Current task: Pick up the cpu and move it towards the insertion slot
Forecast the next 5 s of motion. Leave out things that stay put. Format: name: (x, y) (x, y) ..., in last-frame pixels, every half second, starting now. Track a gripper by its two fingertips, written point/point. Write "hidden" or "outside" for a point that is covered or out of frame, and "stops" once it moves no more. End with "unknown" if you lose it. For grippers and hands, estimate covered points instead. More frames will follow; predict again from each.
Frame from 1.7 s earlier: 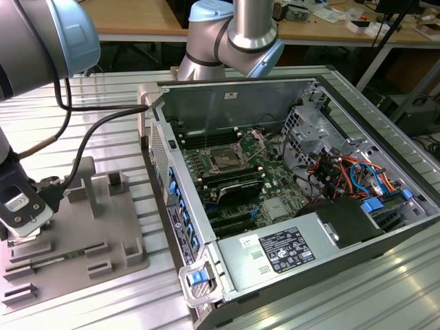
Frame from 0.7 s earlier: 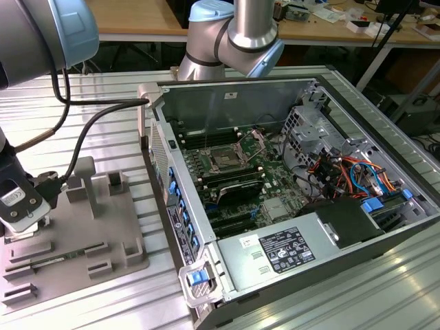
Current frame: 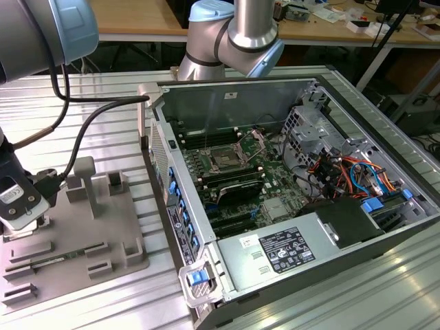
square silver CPU: (20, 227) (20, 226) (20, 226) (19, 225) (19, 224) (17, 222) (16, 220) (16, 219) stops
gripper: (42, 220)/(8, 229) (42, 219)/(7, 228) (41, 219)/(7, 228) (41, 218)/(7, 227) (40, 217)/(6, 226) (39, 215)/(3, 224) (38, 213)/(2, 222) stops

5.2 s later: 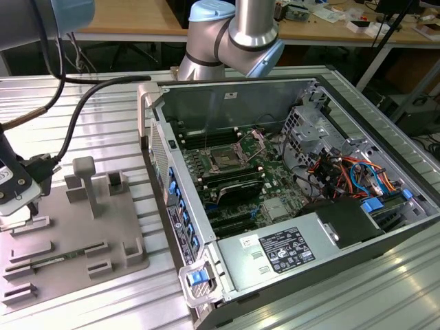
square silver CPU: (14, 216) (12, 213) (10, 211) (9, 209) (7, 207) (6, 205) (4, 201) (2, 199) (1, 197) (1, 195) (0, 193)
gripper: (36, 210)/outside (34, 208)/outside (33, 206)/outside (32, 204)/outside (31, 203)/outside (30, 201)/outside (28, 198)/outside (26, 196)/outside (25, 195)/outside (24, 193)/outside (23, 190)/outside

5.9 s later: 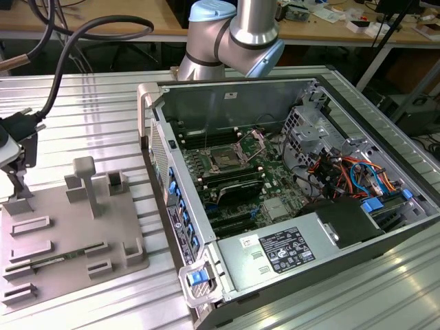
square silver CPU: (0, 190) (0, 187) (0, 185) (0, 183) (0, 180) (0, 179) (0, 178) (0, 177) (3, 177) (5, 175) (6, 173)
gripper: (21, 187)/outside (19, 185)/outside (18, 183)/outside (17, 181)/outside (15, 179)/outside (15, 178)/outside (17, 178)/outside (23, 177)/outside (29, 176)/outside (32, 174)/outside (31, 172)/outside

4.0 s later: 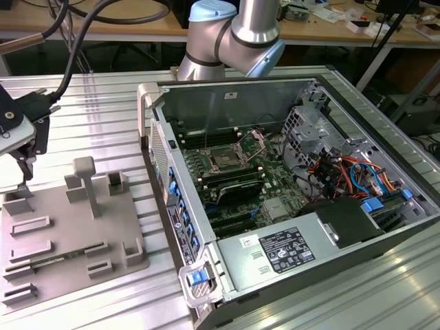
square silver CPU: (3, 177) (5, 175) (6, 173) (8, 172) (10, 171) (17, 170) (21, 168) (19, 164) (17, 160) (19, 157) (27, 156)
gripper: (29, 176)/outside (32, 174)/outside (31, 172)/outside (34, 171)/outside (38, 170)/outside (45, 169)/(3, 178) (47, 169)/(5, 177) (45, 164)/(2, 173) (43, 160)/outside (44, 157)/outside (50, 156)/(7, 164)

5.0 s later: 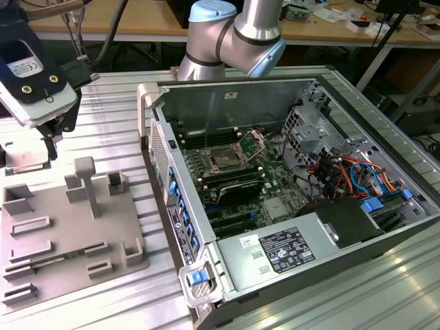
square silver CPU: (27, 156) (38, 154) (47, 153) (52, 152) (53, 150) (52, 146) (62, 145) (72, 144) (82, 143) (90, 142) (97, 141)
gripper: (50, 156)/(7, 164) (63, 154)/(20, 162) (75, 153)/(33, 160) (77, 152)/(36, 159) (77, 151)/(36, 158) (76, 147)/(34, 154) (83, 146)/(41, 152) (97, 144)/(57, 150) (104, 143)/(65, 149) (111, 142)/(73, 148) (118, 141)/(80, 147)

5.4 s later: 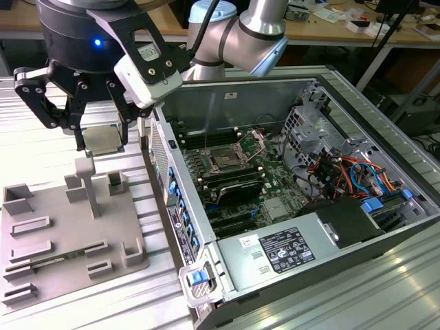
square silver CPU: (102, 140) (115, 139) (126, 138) (135, 137) (145, 135) (154, 134) (163, 133) (172, 132) (181, 131) (190, 130) (199, 129)
gripper: (123, 140)/(85, 146) (132, 139)/(95, 145) (143, 137)/(108, 143) (151, 136)/(116, 142) (160, 135)/(127, 140) (168, 134)/(135, 139) (177, 133)/(145, 138) (187, 131)/(156, 136) (194, 130)/(165, 135) (204, 129)/(175, 134) (212, 128)/(184, 133)

